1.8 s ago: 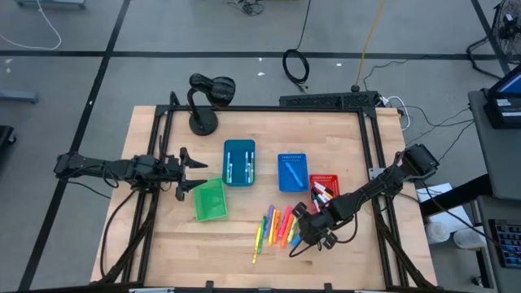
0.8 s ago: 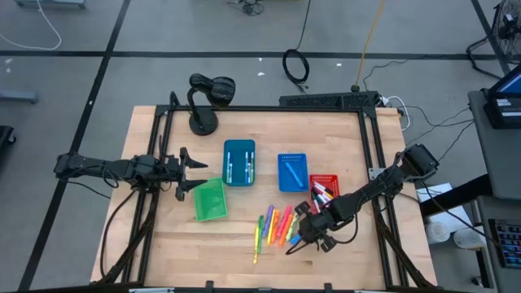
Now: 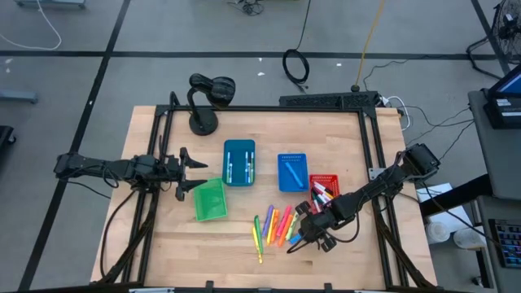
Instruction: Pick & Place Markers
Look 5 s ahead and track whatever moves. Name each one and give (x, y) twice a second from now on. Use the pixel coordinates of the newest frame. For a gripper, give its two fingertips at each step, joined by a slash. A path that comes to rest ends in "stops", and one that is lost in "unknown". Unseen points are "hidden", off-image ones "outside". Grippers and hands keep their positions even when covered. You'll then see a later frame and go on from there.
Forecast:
blue highlighter: (302, 234) (302, 233) (300, 232) (295, 227) (290, 219) (290, 197) (293, 174) (295, 167) stops
robot's right gripper: (305, 234)/(303, 231) (305, 233)/(304, 231) (302, 233)/(300, 230) (293, 231)/(292, 228) (289, 223)/(287, 220) (287, 201)/(287, 198) (291, 171)/(293, 168) (296, 167)/(297, 164) (294, 172)/(295, 170) (294, 172)/(295, 170) (297, 167)/(299, 165)

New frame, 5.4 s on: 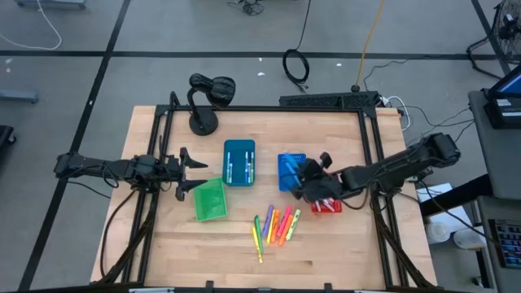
blue highlighter: (295, 165) (293, 171) (291, 173) stops
robot's right gripper: (294, 166)/(296, 164) (290, 174)/(292, 172) (292, 173)/(294, 171) (291, 174)/(294, 170) (286, 176)/(289, 172) (275, 198)/(276, 192) (282, 223)/(280, 217) (290, 238)/(286, 233) (296, 236)/(292, 231) (296, 224)/(292, 220) (296, 227)/(291, 223)

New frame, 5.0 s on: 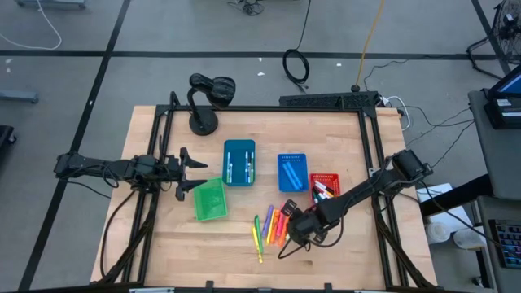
pale green highlighter: (293, 225) (293, 225) (293, 225) (294, 226) (294, 226) (294, 226) (294, 226) (293, 225) (293, 221) (290, 209) (286, 185)
robot's right gripper: (296, 227)/(291, 223) (298, 227)/(294, 224) (297, 227)/(294, 225) (297, 227)/(295, 225) (297, 227)/(295, 225) (297, 227)/(295, 225) (297, 227)/(295, 225) (296, 226)/(293, 224) (296, 224)/(294, 221) (291, 213)/(290, 209) (284, 188)/(285, 185)

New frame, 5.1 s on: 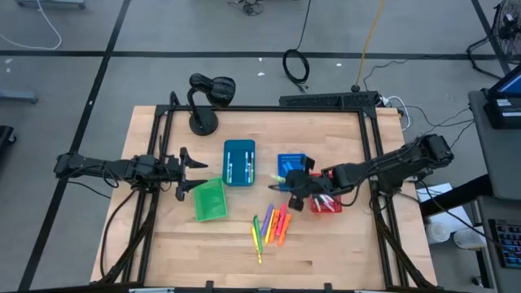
pale green highlighter: (285, 181) (295, 159) (290, 164) (290, 168) stops
robot's right gripper: (284, 183)/(285, 180) (294, 160)/(296, 158) (290, 167)/(292, 164) (289, 172)/(291, 169) (290, 173)/(292, 170) (291, 174)/(293, 171) (290, 174)/(293, 170) (289, 176)/(294, 169) (283, 181)/(286, 172) (279, 212)/(276, 202) (293, 242)/(286, 234)

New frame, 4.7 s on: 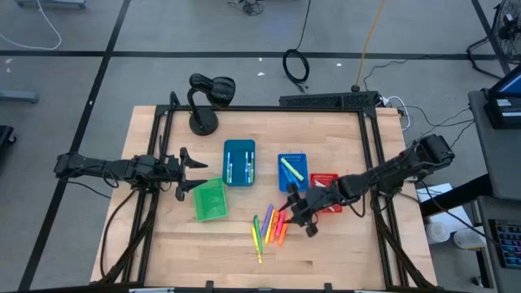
robot's right gripper: (281, 222)/(277, 212) (295, 247)/(288, 239) (287, 233)/(281, 225) (288, 232)/(282, 225) (291, 233)/(285, 226) (288, 236)/(282, 229) (291, 236)/(285, 228) (289, 237)/(285, 231) stops

